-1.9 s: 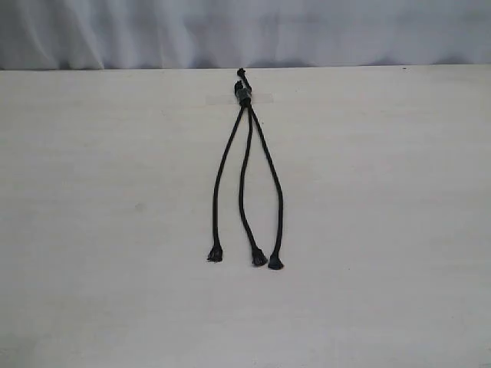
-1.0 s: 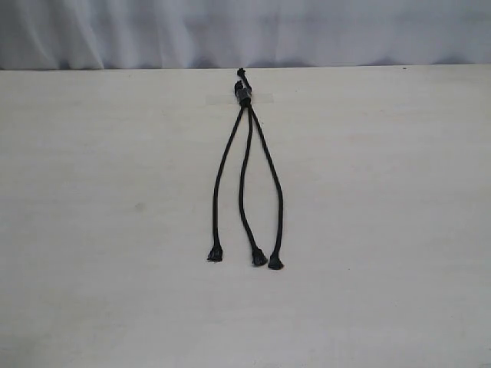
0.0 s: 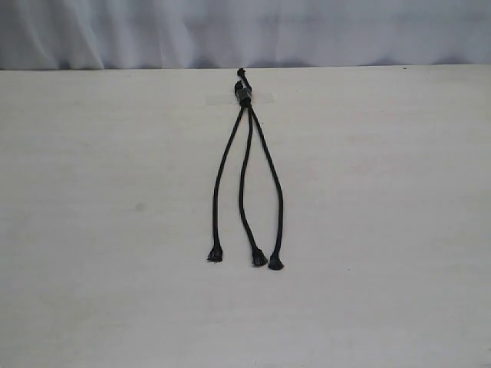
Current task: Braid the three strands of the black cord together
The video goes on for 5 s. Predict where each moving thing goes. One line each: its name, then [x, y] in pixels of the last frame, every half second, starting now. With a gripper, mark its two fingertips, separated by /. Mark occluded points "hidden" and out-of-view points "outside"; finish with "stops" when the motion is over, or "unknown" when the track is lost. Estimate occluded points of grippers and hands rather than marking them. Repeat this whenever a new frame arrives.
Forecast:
black three-strand cord: [246, 175] [246, 175] [246, 175] [246, 175] [246, 175] [233, 170] [232, 173] [233, 173] [234, 173] [240, 170] [258, 168]
robot's left gripper: outside outside [28, 162]/[28, 162] [50, 177]/[50, 177] [52, 175]/[52, 175] [50, 183]/[50, 183] [50, 182]/[51, 182] [51, 182]/[51, 182] [51, 182]/[51, 182] [50, 184]/[50, 184] [55, 195]/[55, 195]
robot's right gripper: outside outside [371, 166]/[374, 165] [248, 216]/[256, 213] [244, 243]/[261, 236] [163, 205]/[167, 206] [201, 219]/[230, 207] [215, 234]/[232, 225] [217, 234]/[231, 227] [244, 205]/[247, 204] [324, 178]/[327, 177]

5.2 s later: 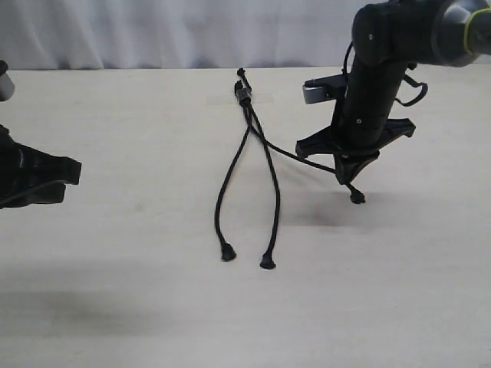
black three-strand cord: [265, 167] [266, 171] [266, 171] [265, 169] [257, 162] [247, 171] [247, 171] [247, 171] [247, 171] [250, 171] [260, 170]
robot's left gripper: [62, 195]/[62, 195] [117, 211]/[117, 211] [277, 205]/[292, 211] [272, 226]/[278, 229] [231, 166]/[232, 167] [204, 212]/[205, 213] [170, 175]/[201, 189] [47, 110]/[88, 116] [58, 160]/[98, 161] [65, 163]/[105, 163] [113, 163]/[151, 163]
robot's right gripper: [341, 183]/[344, 183] [333, 190]/[365, 186] [388, 190]/[423, 195] [387, 186]/[422, 191] [383, 181]/[417, 186] [369, 180]/[402, 185] [344, 185]/[377, 188] [230, 228]/[261, 214] [215, 263]/[243, 244] [225, 251]/[230, 247] [317, 198]/[319, 197]

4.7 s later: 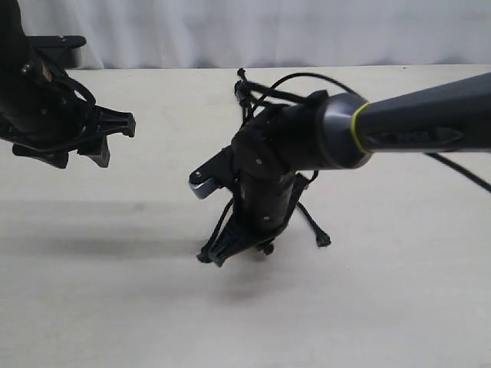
black three-strand cord: [252, 172] [265, 169] [248, 172] [246, 174] stops
robot's left gripper: [69, 164]/[109, 163] [125, 164]/[163, 164] [145, 212]/[181, 214] [199, 263]/[234, 264] [212, 270]/[247, 272] [12, 165]/[13, 165] outside outside stops
robot's right gripper: [254, 246]/[257, 244] [326, 199]/[329, 198] [277, 237]/[279, 236] [275, 239]/[278, 238] [264, 236]/[289, 233] [387, 213]/[390, 213] outside outside outside outside outside

